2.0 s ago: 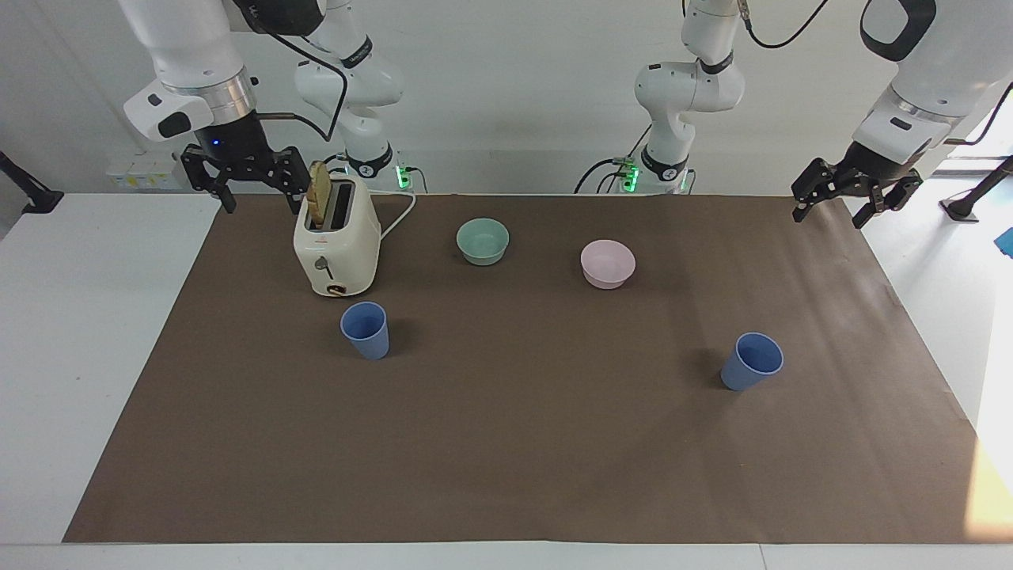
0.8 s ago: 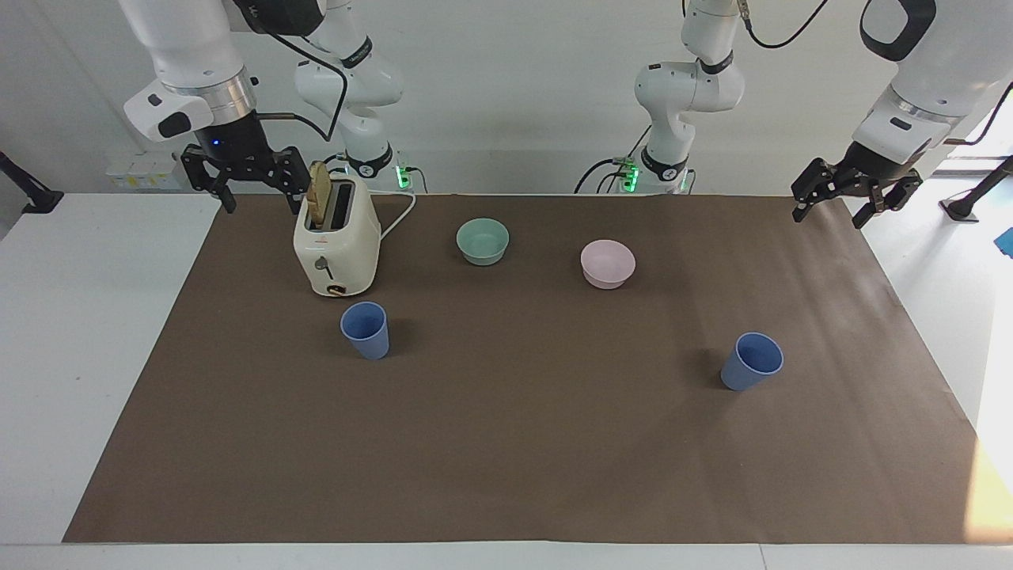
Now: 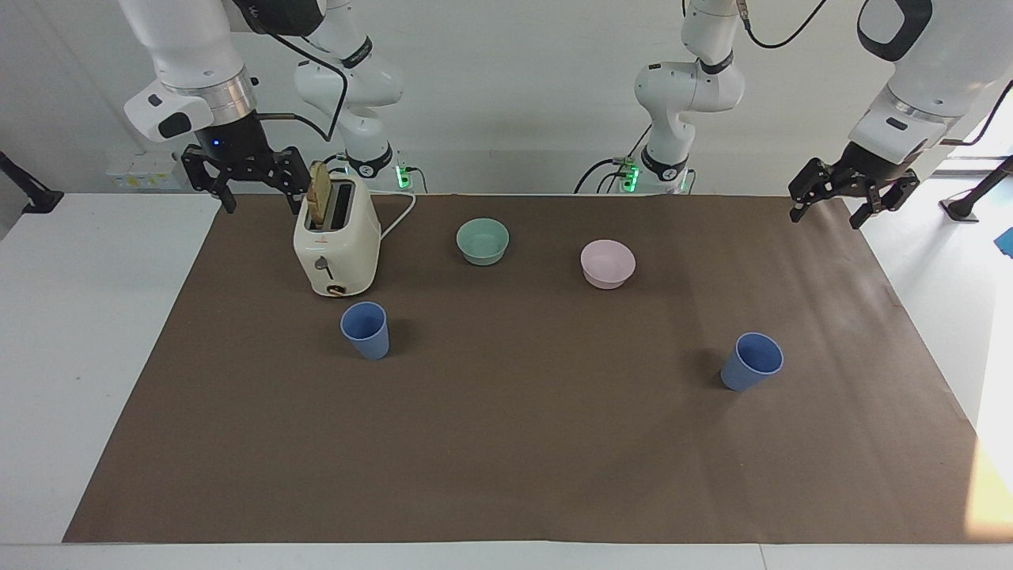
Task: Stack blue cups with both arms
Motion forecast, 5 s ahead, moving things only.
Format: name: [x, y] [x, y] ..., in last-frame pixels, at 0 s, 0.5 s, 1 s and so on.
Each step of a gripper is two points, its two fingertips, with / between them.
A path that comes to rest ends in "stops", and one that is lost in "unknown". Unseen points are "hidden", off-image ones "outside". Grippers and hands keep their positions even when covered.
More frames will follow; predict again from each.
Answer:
right gripper: [795, 222]/[855, 228] [793, 222]/[855, 228] [793, 222]/[853, 228] [793, 222]/[853, 228] [793, 222]/[853, 228] [793, 222]/[853, 228] [793, 222]/[853, 228] [787, 222]/[847, 230] [788, 223]/[848, 231] [793, 241]/[855, 247] [797, 298]/[859, 306]

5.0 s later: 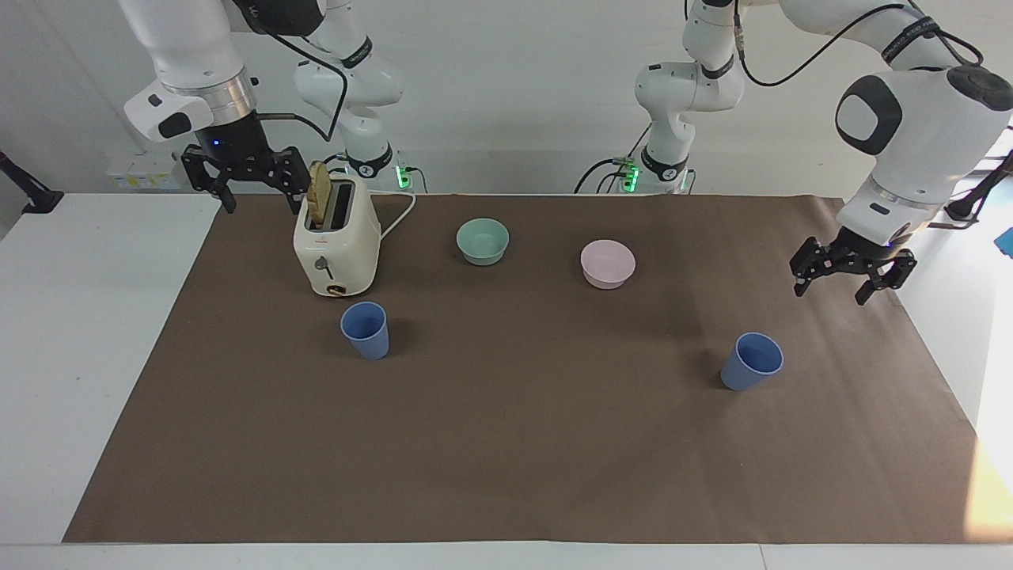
blue cup: [752, 361] [752, 361] [752, 361] [751, 360] [725, 357] [655, 349] [576, 331] [552, 323] stops
left gripper: [231, 212]/[296, 214] [231, 212]/[296, 214] [231, 212]/[296, 214] [231, 212]/[296, 214] [231, 212]/[296, 214] [231, 212]/[296, 214] [231, 212]/[296, 214] [231, 212]/[296, 214] [239, 233]/[303, 234] [267, 281]/[324, 281] [287, 315]/[340, 314]
right gripper: [798, 296]/[859, 304] [783, 331]/[840, 339] [762, 355]/[816, 366] [759, 358]/[790, 364] [744, 354]/[750, 357] [671, 343]/[677, 346] [592, 324]/[598, 327] [560, 322]/[583, 327] [604, 313]/[650, 317] [703, 285]/[759, 291] [776, 257]/[835, 263]

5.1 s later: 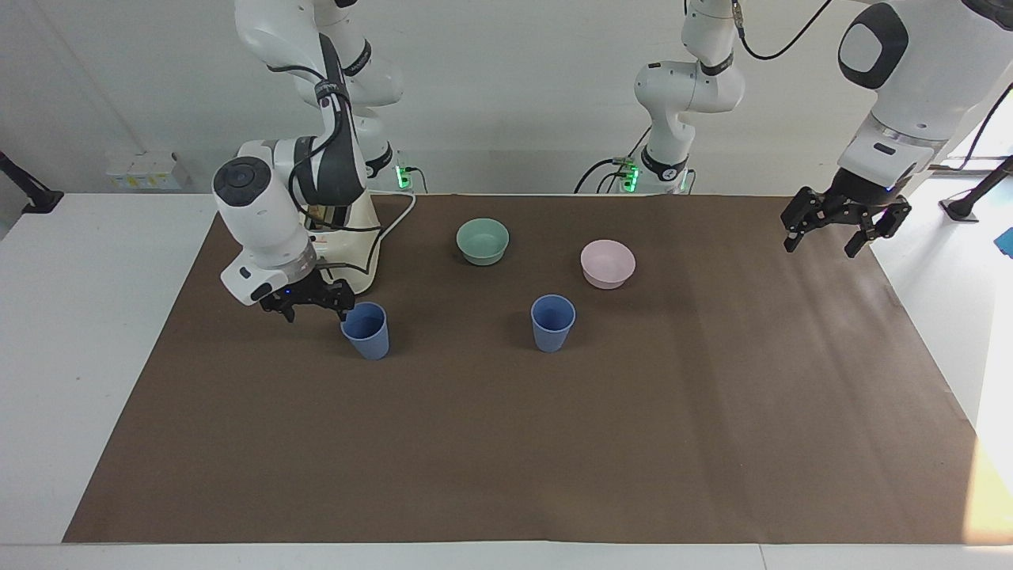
blue cup: [366, 329] [366, 329] [366, 329] [372, 332] [397, 327] [469, 299] [529, 282] [551, 286] [555, 293] [554, 307] [556, 321]
left gripper: [291, 321]/[344, 320] [306, 323]/[358, 320] [319, 328]/[351, 325] [342, 331]/[353, 327] [373, 322]/[378, 321] [445, 290]/[450, 289] [504, 273]/[511, 271] [527, 277]/[533, 276] [529, 285]/[536, 284] [531, 299]/[538, 298] [526, 310]/[549, 311]
right gripper: [790, 250]/[850, 256] [787, 223]/[847, 231] [780, 216]/[840, 224] stops

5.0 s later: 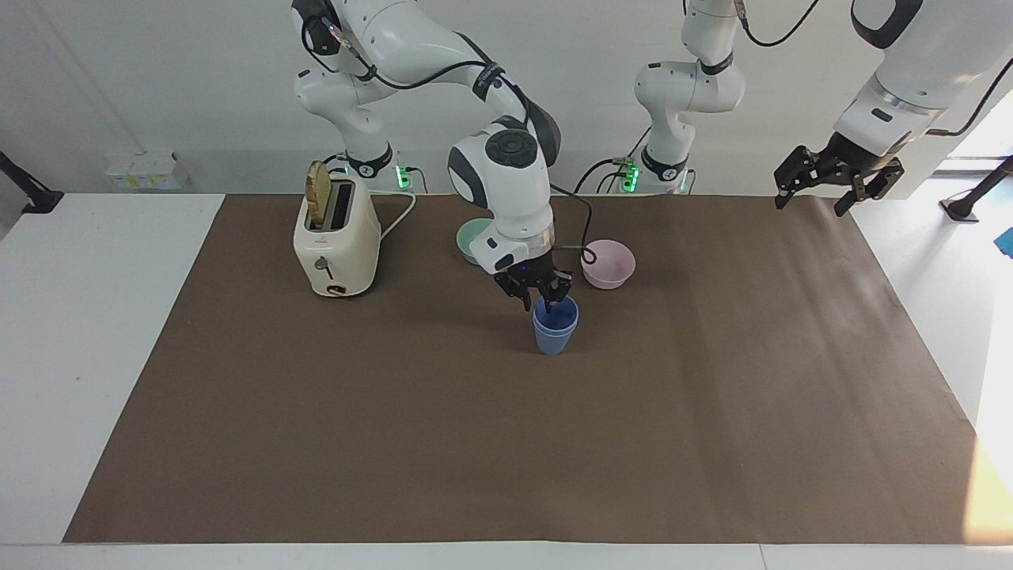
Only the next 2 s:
left gripper: [527, 310]/[549, 312] [497, 297]/[549, 300] [416, 257]/[475, 263] [330, 215]/[392, 219] [256, 203]/[322, 204]

